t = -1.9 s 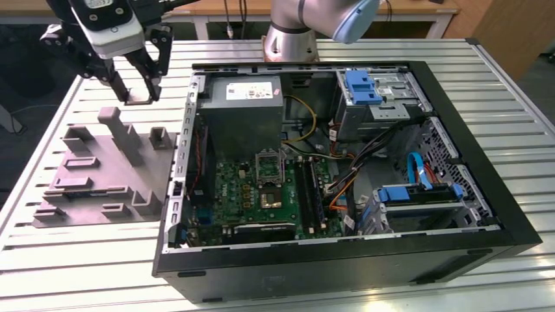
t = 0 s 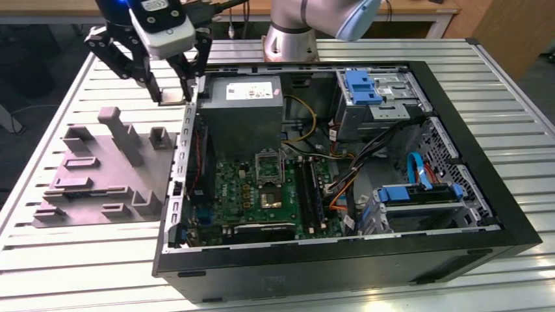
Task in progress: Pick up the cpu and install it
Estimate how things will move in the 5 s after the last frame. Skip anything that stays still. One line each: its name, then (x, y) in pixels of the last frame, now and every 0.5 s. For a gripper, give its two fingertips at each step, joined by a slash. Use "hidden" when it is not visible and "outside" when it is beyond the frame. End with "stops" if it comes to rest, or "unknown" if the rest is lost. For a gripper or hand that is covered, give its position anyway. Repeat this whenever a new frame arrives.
square silver CPU chip: (173, 96) (181, 96) (190, 96) (198, 96) (206, 95) (214, 95) (222, 95) (230, 95) (237, 95) (245, 95) (254, 95)
gripper: (188, 99)/(161, 101) (198, 99)/(170, 100) (207, 99)/(179, 100) (215, 99)/(188, 100) (223, 98)/(196, 100) (231, 98)/(204, 99) (239, 98)/(212, 99) (247, 98)/(220, 99) (253, 97)/(226, 99) (261, 97)/(234, 98) (270, 97)/(244, 98)

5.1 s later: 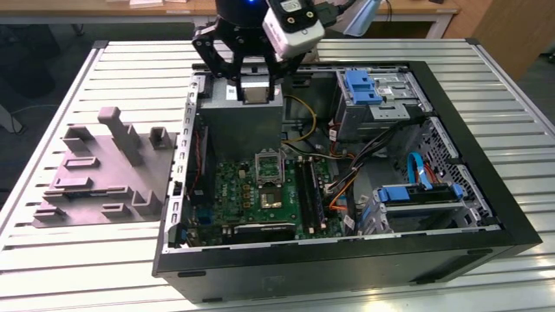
square silver CPU chip: (256, 95) (268, 95) (277, 94) (282, 94) (282, 94) (282, 99) (282, 105) (282, 115) (283, 125) (283, 132) (282, 138)
gripper: (272, 97)/(246, 98) (283, 97)/(257, 98) (294, 96)/(268, 97) (296, 96)/(270, 97) (296, 96)/(270, 97) (296, 99)/(270, 100) (297, 109)/(271, 111) (297, 119)/(271, 121) (298, 128)/(272, 129) (297, 134)/(272, 136) (297, 141)/(272, 144)

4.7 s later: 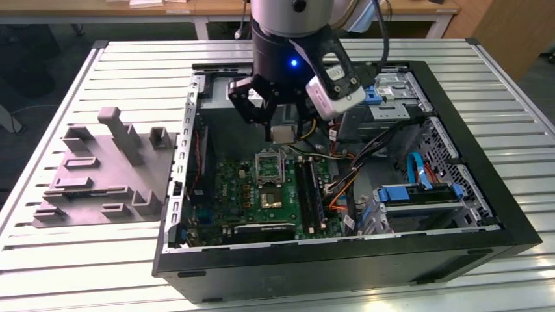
square silver CPU chip: (283, 134) (282, 140) (281, 145) (280, 149) (276, 153) (272, 156) (273, 158) (273, 162) (273, 166) (274, 170) (274, 174)
gripper: (297, 137)/(272, 139) (297, 144)/(272, 146) (297, 148)/(272, 150) (294, 152)/(270, 154) (289, 155)/(265, 157) (287, 158)/(263, 160) (288, 161)/(264, 163) (288, 165)/(265, 166) (288, 169)/(265, 171) (288, 174)/(266, 175) (288, 177)/(266, 178)

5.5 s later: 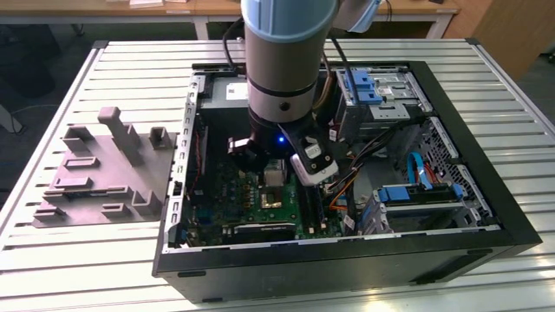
square silver CPU chip: (274, 178) (274, 183) (273, 187) (272, 189) (272, 191) (272, 193) stops
gripper: (288, 180)/(266, 181) (288, 187)/(266, 188) (287, 190)/(265, 192) (286, 191)/(265, 193) (286, 193)/(265, 195) (286, 195)/(265, 197) stops

